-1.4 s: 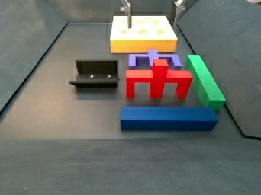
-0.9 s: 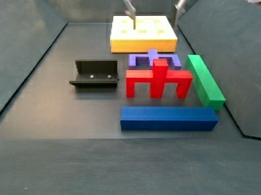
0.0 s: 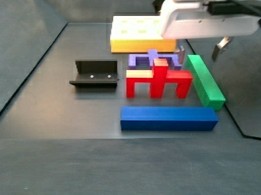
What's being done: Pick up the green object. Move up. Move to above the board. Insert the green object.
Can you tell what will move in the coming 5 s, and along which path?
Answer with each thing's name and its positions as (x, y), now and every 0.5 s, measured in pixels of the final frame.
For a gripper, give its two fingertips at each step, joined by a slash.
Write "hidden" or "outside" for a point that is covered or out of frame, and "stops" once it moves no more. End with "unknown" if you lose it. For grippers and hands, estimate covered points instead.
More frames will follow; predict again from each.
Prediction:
long green block: (204, 81) (204, 81) (204, 81) (204, 81) (204, 81) (203, 81) (201, 80) (199, 80) (200, 76) (214, 45) hidden
gripper: (180, 61)/(212, 59) (184, 62)/(216, 61) (186, 68)/(217, 66) (184, 75)/(214, 73) (184, 78)/(214, 76) (192, 77)/(206, 77) (191, 77)/(205, 76) (191, 75)/(204, 75) (190, 73)/(204, 73) (201, 41)/(217, 41) outside

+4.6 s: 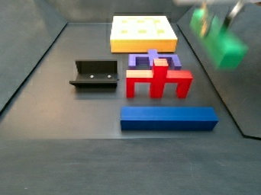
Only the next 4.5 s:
long green block: (217, 38) hidden hidden hidden hidden hidden (153, 5) (151, 15) (153, 21) (153, 22)
gripper: (207, 28)/(223, 28) outside outside outside outside outside outside (145, 13)/(155, 12) (147, 18)/(156, 17) (147, 20)/(156, 19)

